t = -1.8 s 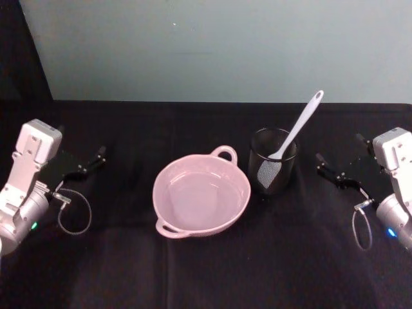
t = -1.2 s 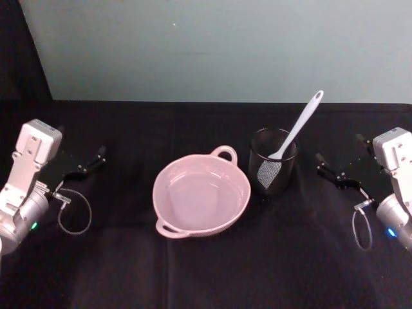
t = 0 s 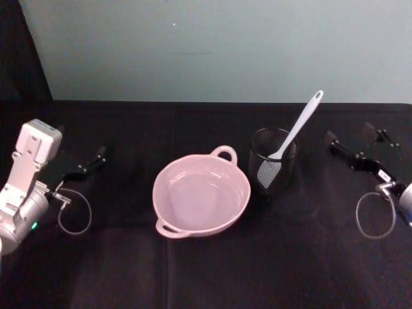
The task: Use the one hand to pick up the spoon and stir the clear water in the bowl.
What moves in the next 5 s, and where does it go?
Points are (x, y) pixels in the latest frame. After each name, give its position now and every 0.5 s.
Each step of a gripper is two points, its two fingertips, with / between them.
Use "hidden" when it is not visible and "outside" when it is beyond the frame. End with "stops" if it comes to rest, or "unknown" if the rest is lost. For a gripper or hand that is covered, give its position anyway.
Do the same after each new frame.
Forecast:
white silicone spatula: (290, 140) (290, 140) (290, 140) (290, 140) (290, 140) (290, 140) (289, 139) (290, 131) (279, 123) (259, 117) (239, 111)
robot's right gripper: (327, 137)/(363, 128) (313, 118)/(340, 123) (297, 105)/(323, 113) (288, 102)/(314, 109) (288, 102)/(315, 109) (293, 103)/(309, 107) (301, 106)/(305, 107) (302, 104)/(305, 105) (303, 65)/(308, 64) (288, 21)/(293, 20) (242, 76)/(246, 74)

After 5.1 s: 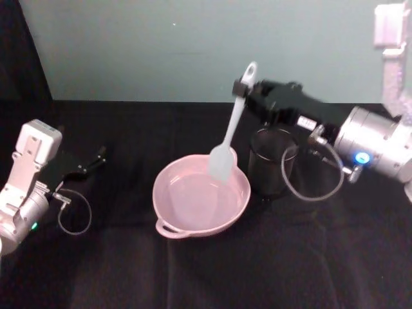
white silicone spatula: (234, 122) (207, 151) (184, 164) (190, 145) (205, 154) (212, 165) (187, 174) (179, 152) (202, 135) (217, 158) (199, 176)
robot's right gripper: (235, 89)/(239, 86) (205, 122)/(209, 118) (180, 136)/(183, 133) (184, 116)/(188, 113) (206, 113)/(210, 110) (205, 140)/(209, 136) (176, 150)/(180, 146) (171, 118)/(175, 115) (192, 103)/(197, 100) (206, 128)/(210, 124) (187, 145)/(191, 141)

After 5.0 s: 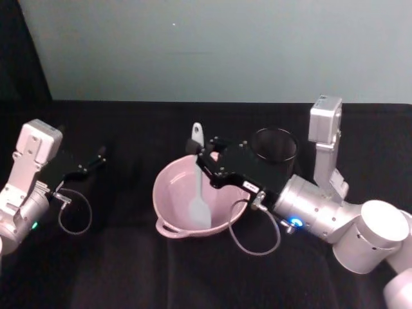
white silicone spatula: (199, 176) (188, 155) (188, 146) (201, 155) (215, 164) (192, 171) (186, 153) (204, 138) (220, 149) (204, 174) (203, 160)
robot's right gripper: (187, 145)/(191, 141) (171, 126)/(175, 123) (188, 102)/(192, 99) (215, 100)/(219, 97) (209, 133)/(212, 130) (185, 140)/(189, 136) (180, 122)/(184, 119) (199, 105)/(204, 103) (215, 118)/(219, 115) (198, 143)/(202, 139) (180, 137)/(184, 134)

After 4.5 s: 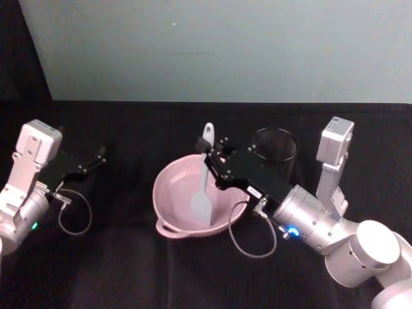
white silicone spatula: (204, 174) (203, 160) (203, 146) (211, 138) (215, 157) (200, 165) (199, 153) (206, 144) (217, 128) (241, 104) (266, 85)
robot's right gripper: (198, 143)/(202, 139) (180, 137)/(184, 134) (184, 116)/(188, 113) (211, 103)/(215, 101) (214, 125)/(218, 122) (194, 135)/(198, 132) (193, 121)/(197, 118) (204, 112)/(208, 110) (216, 92)/(220, 90) (240, 67)/(244, 66) (282, 38)/(286, 38)

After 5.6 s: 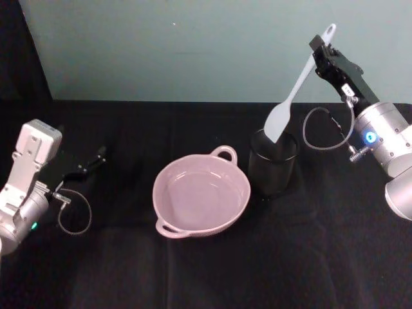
white silicone spatula: (299, 84) (294, 105) (289, 123) (290, 130) (291, 137) (289, 141) stops
robot's right gripper: (315, 42)/(319, 43) (307, 67)/(310, 68) (301, 86)/(305, 87) (303, 93)/(306, 94) (303, 100)/(307, 102) (301, 105)/(305, 106) (297, 104)/(306, 106) (293, 100)/(313, 106) (307, 98)/(338, 102) (334, 104)/(368, 105) (355, 114)/(395, 113)

